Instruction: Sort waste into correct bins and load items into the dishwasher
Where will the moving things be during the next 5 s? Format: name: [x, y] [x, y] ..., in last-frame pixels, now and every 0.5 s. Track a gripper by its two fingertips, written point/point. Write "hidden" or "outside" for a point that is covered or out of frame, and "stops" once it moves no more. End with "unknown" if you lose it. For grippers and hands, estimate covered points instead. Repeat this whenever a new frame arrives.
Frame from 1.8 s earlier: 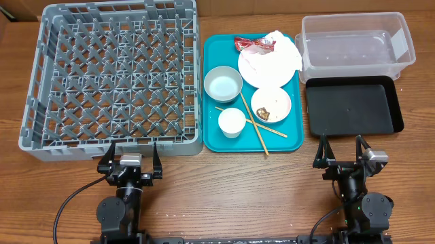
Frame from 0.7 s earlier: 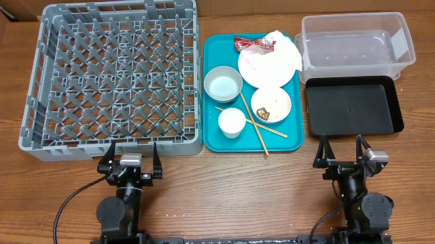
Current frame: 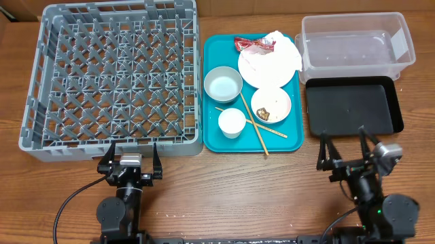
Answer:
crumpled white napkin: [276, 54] [276, 54] [276, 54] [276, 54] [275, 55] [273, 58] [274, 49] [317, 19] [334, 54] stops
robot's right gripper: [325, 129]/[362, 124] [308, 41]/[341, 43] [262, 34]/[285, 38] [253, 53]/[282, 61] [260, 41]/[282, 60] [271, 62]/[276, 66] [277, 66]/[277, 66] [340, 18]/[340, 18] [323, 16]/[352, 33] [251, 33]/[277, 40] [254, 48]/[275, 54]

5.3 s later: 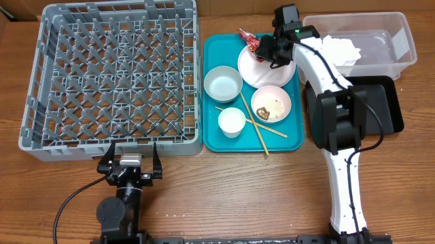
red snack wrapper: [256, 46] [251, 47] [293, 20] [343, 33] [345, 59] stops
small pink bowl: [271, 104] [271, 104] [271, 104] [271, 104] [271, 104] [271, 104] [271, 104] [273, 105] [279, 104] [289, 98] [299, 93]
brown food scrap: [263, 113] [263, 113] [263, 113] [263, 113] [263, 113] [263, 113] [263, 113] [265, 113] [271, 113] [283, 108] [294, 102]
white rice grains: [271, 108] [271, 108] [271, 108] [271, 108] [271, 108] [271, 108] [272, 109] [274, 109] [280, 109] [291, 104] [302, 98]
robot's right gripper: [258, 55]/[268, 59] [266, 54]/[266, 54] [290, 26]/[290, 26] [348, 30]/[354, 35] [307, 29]/[334, 44] [249, 87]/[273, 91] [246, 104]/[261, 105] [253, 103]/[260, 102] [254, 107]/[261, 107] [253, 107]/[261, 107] [261, 107]/[262, 107]

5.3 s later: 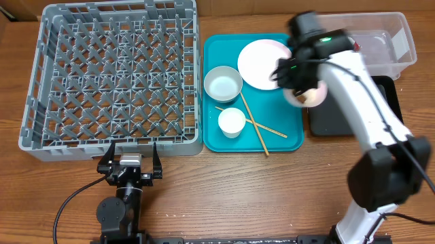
small pink bowl: [305, 89] [317, 91] [328, 92] [338, 93] [343, 91] [347, 87] [343, 79] [334, 68] [321, 66] [306, 75] [290, 84]
brown food scrap: [301, 98] [320, 107] [338, 117] [353, 124] [353, 124] [353, 124] [353, 124] [353, 124] [353, 124] hidden hidden
white rice grains: [309, 94] [321, 103] [334, 111] [344, 118] [345, 117] stops
robot's right gripper: [286, 85]/[286, 85] [317, 83]/[317, 83] [338, 95]/[338, 95] [345, 88]/[345, 88] [355, 81]/[355, 81] [355, 77]/[355, 77] [350, 65]/[350, 65] [360, 55]/[360, 55] [299, 53]/[299, 53] [290, 73]/[290, 73] [274, 71]/[274, 71]

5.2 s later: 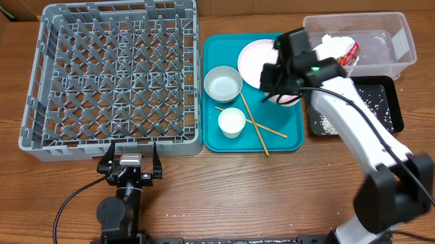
small pink bowl: [284, 87] [281, 94] [277, 100] [275, 104] stops
white cup: [232, 123] [232, 123] [232, 123] [233, 115] [237, 96] [241, 77] [216, 74] [198, 88] [195, 90] [194, 93] [188, 86]
robot's left gripper: [115, 144]/[153, 144] [115, 144]/[153, 144] [115, 144]/[153, 144] [115, 144]/[153, 144] [111, 139]/[147, 133] [175, 74]/[181, 60] [194, 100]/[190, 73] [194, 101]/[190, 76] [196, 103]/[192, 80] [198, 103]/[193, 81] [197, 98]/[194, 86]
robot's right gripper: [266, 82]/[266, 82] [259, 102]/[263, 103] [253, 98]/[264, 100] [244, 123]/[245, 123] [262, 98]/[262, 98] [263, 83]/[263, 83] [223, 80]/[223, 80] [210, 91]/[210, 91] [208, 91]/[208, 91] [205, 97]/[205, 97] [205, 95]/[211, 98]

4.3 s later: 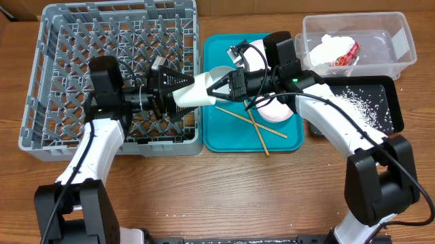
white cup: [195, 91] [193, 96] [179, 71] [178, 84] [176, 104] [174, 121] [179, 127] [179, 128] [179, 129] [179, 130] hidden
robot's left gripper: [198, 104]/[193, 80] [197, 99]/[195, 87] [180, 72]/[179, 67] [158, 58]/[163, 46] [161, 103]/[179, 96] [165, 120]/[182, 116] [165, 127]/[188, 123] [157, 90]/[191, 86] [194, 67]/[227, 69] [245, 84]/[271, 91] [259, 97]/[278, 103]
robot's right gripper: [207, 92]/[207, 93] [206, 98]/[206, 98] [232, 83]/[245, 92] [262, 85]/[291, 93] [269, 85]/[299, 92] [269, 87]/[300, 94] [269, 87]/[300, 94] [269, 87]/[300, 94] [283, 80]/[313, 92] [345, 73]/[373, 97] [346, 77]/[375, 101]

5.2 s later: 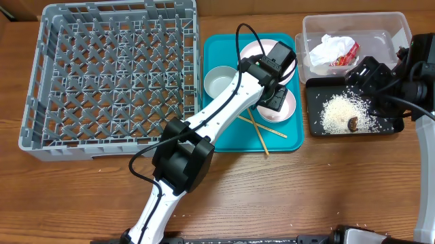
small pink bowl: [275, 104] [277, 104] [277, 104] [277, 104] hidden hidden hidden [153, 13] [168, 21] [177, 30] [178, 31]
robot's left gripper: [255, 96]/[276, 102] [255, 98]/[264, 100] [256, 99]/[262, 100] [259, 99]/[262, 100] [256, 96]/[256, 96] [188, 11]/[188, 11] outside [148, 18]/[148, 18] [158, 26]/[161, 26] [182, 29]/[196, 35] [201, 47]/[225, 55]

